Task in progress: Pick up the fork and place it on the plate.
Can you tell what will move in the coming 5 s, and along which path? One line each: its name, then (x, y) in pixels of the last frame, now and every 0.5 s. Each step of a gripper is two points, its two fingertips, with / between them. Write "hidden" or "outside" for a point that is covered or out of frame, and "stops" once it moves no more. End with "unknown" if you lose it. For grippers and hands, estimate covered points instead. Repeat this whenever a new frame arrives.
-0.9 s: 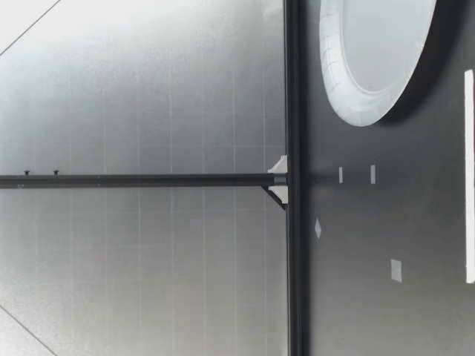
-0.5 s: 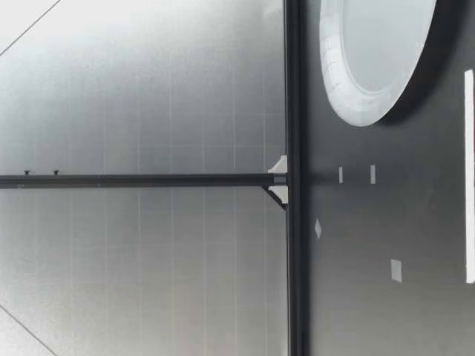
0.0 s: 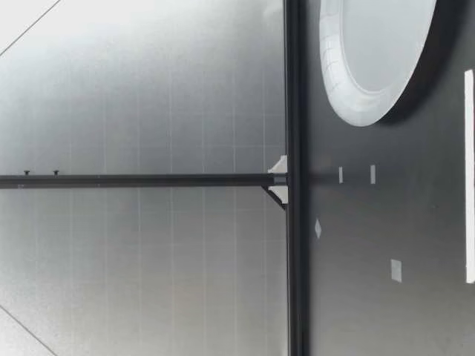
silver fork: hidden hidden hidden hidden hidden hidden hidden (121, 124) (78, 118) stops
left gripper: outside outside outside outside outside outside outside (104, 99)/(111, 105) (43, 87)/(52, 95) (33, 82)/(44, 90) (33, 80)/(45, 89)
right gripper: outside outside outside outside outside outside outside (121, 22)/(129, 26) (158, 112)/(147, 99) (148, 168)/(138, 161) (160, 178)/(160, 172)

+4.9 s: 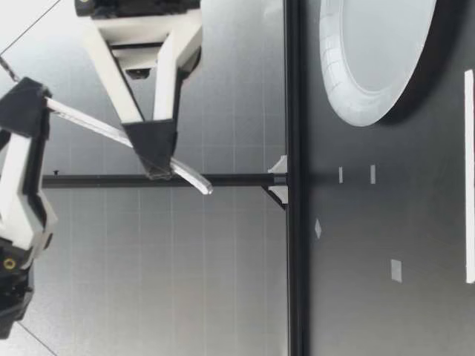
silver fork: (76, 116) (84, 116) (142, 83) (214, 43) (282, 2) hidden hidden hidden hidden hidden hidden

